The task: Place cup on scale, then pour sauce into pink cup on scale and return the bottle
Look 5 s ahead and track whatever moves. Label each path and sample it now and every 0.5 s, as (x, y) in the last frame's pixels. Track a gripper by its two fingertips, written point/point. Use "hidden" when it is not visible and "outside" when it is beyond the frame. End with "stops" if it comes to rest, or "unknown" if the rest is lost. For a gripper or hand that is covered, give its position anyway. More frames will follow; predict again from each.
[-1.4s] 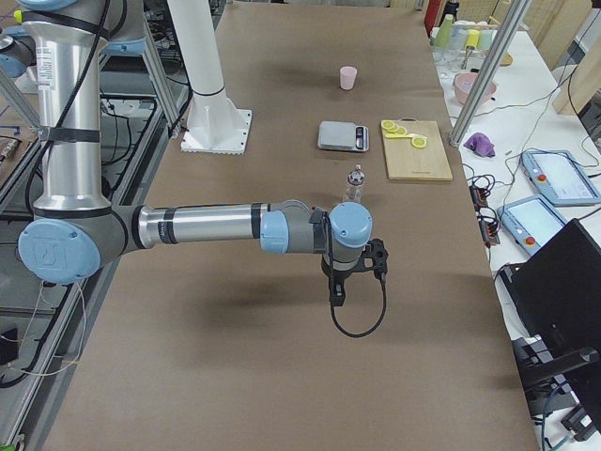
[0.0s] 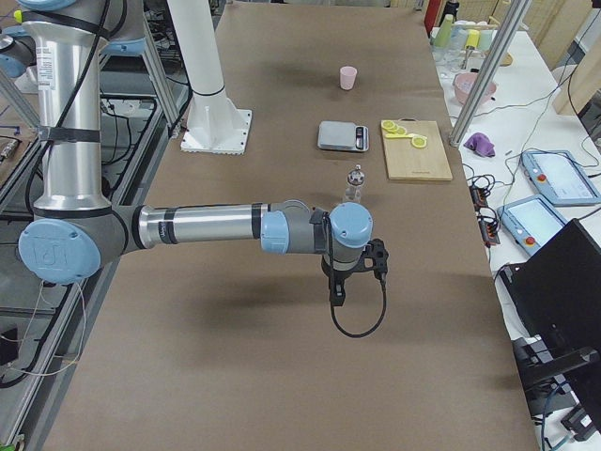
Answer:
robot's left gripper: outside outside outside outside outside outside outside (354, 8)/(358, 16) (349, 43)/(354, 52) (346, 58)/(350, 67) (346, 65)/(349, 74)

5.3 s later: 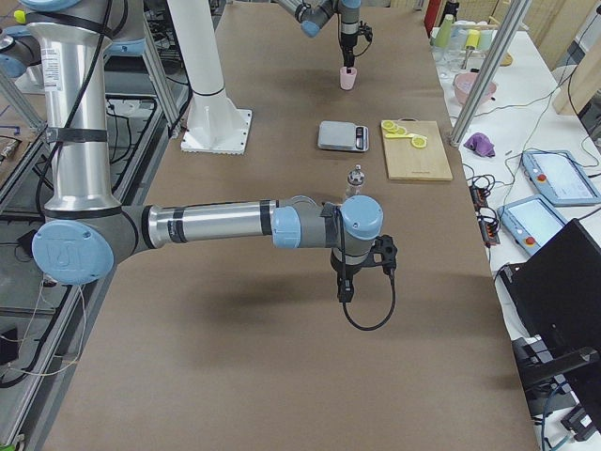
pink cup: (347, 78) (350, 76) (353, 73) (355, 73) (354, 80) (350, 95) (345, 112) (342, 118) (340, 119) (338, 120) hidden
robot's left gripper: (346, 68)/(349, 75) (348, 74)/(349, 77) (348, 73)/(348, 74) (354, 68)/(354, 68) (352, 77)/(353, 77) (346, 98)/(347, 98) (342, 110)/(342, 111) (337, 115)/(337, 115) (335, 112)/(339, 116) (335, 97)/(344, 107) (336, 73)/(344, 83)
robot's right gripper: (339, 264)/(341, 295) (339, 264)/(341, 296) (339, 264)/(341, 296) (339, 263)/(341, 295) (339, 263)/(341, 295) (338, 263)/(341, 295) (339, 262)/(341, 294) (339, 262)/(341, 294) (339, 262)/(342, 293) (347, 245)/(353, 275) (351, 188)/(364, 214)

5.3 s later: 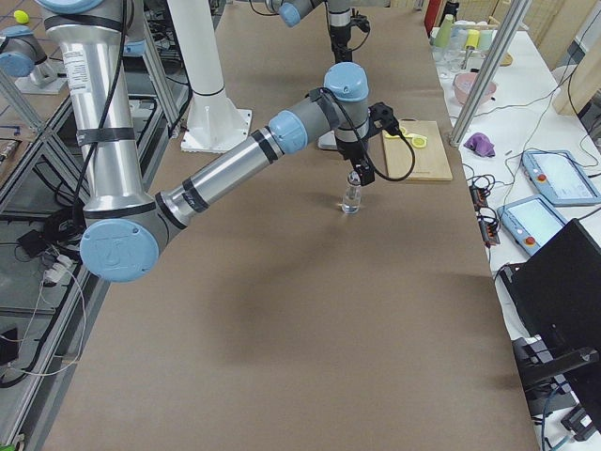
robot's right gripper: (349, 162)/(365, 186) (348, 152)/(367, 172) (340, 159)/(355, 179) (329, 173)/(341, 194) (325, 179)/(336, 198) (330, 189)/(340, 208) (335, 183)/(343, 203) (338, 185)/(346, 205) (342, 185)/(348, 204) (344, 186)/(349, 205) (346, 189)/(350, 207)

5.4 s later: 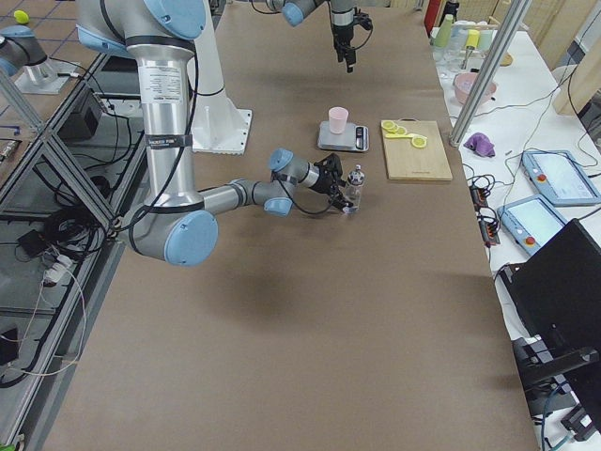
clear glass sauce bottle: (353, 191) (353, 191) (353, 191) (354, 189) (356, 187) (358, 185) (367, 175) (379, 163) (390, 151) (392, 145) (394, 138)
robot's left gripper: (341, 64)/(350, 74) (341, 64)/(350, 74) (341, 65)/(350, 74) (341, 65)/(349, 75) (341, 65)/(349, 75) (340, 66)/(349, 75) (340, 66)/(348, 75) (341, 66)/(349, 76) (341, 66)/(349, 75) (344, 63)/(352, 72) (356, 44)/(361, 54)
robot's right gripper: (348, 187)/(353, 206) (349, 189)/(354, 207) (350, 191)/(354, 208) (351, 192)/(355, 208) (353, 192)/(356, 207) (356, 189)/(359, 202) (371, 175)/(375, 188) (380, 166)/(386, 177) (387, 157)/(394, 168) (390, 155)/(397, 166) (390, 147)/(398, 157)

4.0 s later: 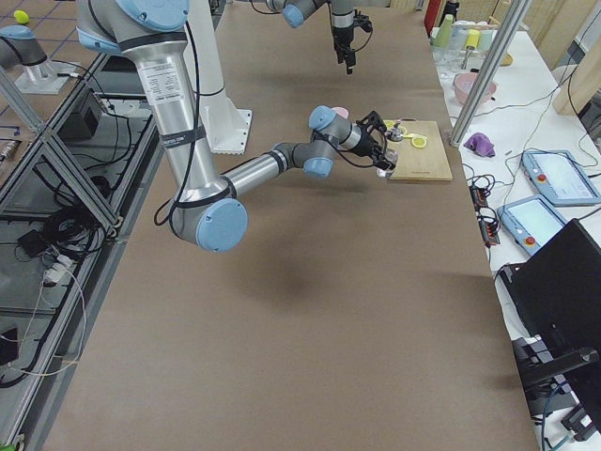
clear glass sauce bottle: (390, 151) (392, 145) (394, 138) (388, 129) (376, 126) (363, 127) (360, 132) stops
robot's left gripper: (341, 66)/(349, 75) (344, 63)/(352, 72) (356, 44)/(361, 54) (367, 23)/(368, 35) (372, 12)/(373, 24) (374, 3)/(375, 16) outside/(374, 10) stops
robot's right gripper: (387, 157)/(394, 168) (390, 155)/(397, 166) (390, 147)/(398, 157) (388, 135)/(397, 142) (372, 135)/(382, 136) (363, 140)/(372, 136) (361, 144)/(369, 136) (361, 145)/(368, 135) (360, 141)/(367, 130) stops

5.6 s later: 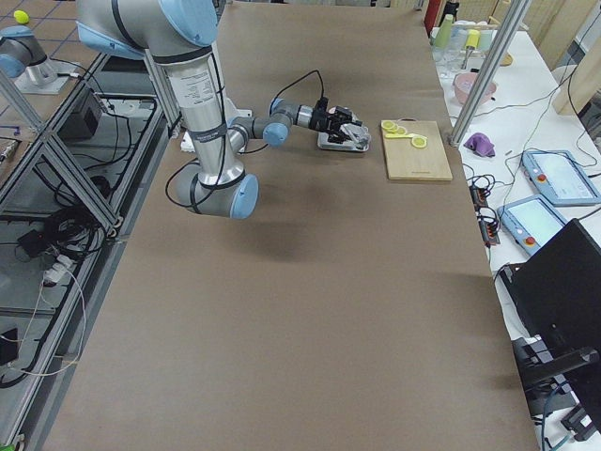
clear glass sauce bottle: (353, 130) (353, 129) (353, 128) (353, 127) (356, 120) (362, 122) (367, 135) (371, 148) (373, 163) (373, 180) (374, 193)
robot's right gripper: (358, 140)/(362, 126) (357, 138)/(362, 124) (358, 137)/(362, 123) (357, 138)/(362, 125) (359, 134)/(365, 124) (364, 133)/(371, 127) (367, 137)/(375, 139) (372, 150)/(378, 158) (373, 170)/(377, 182) (375, 189)/(378, 202) (371, 197)/(375, 210)

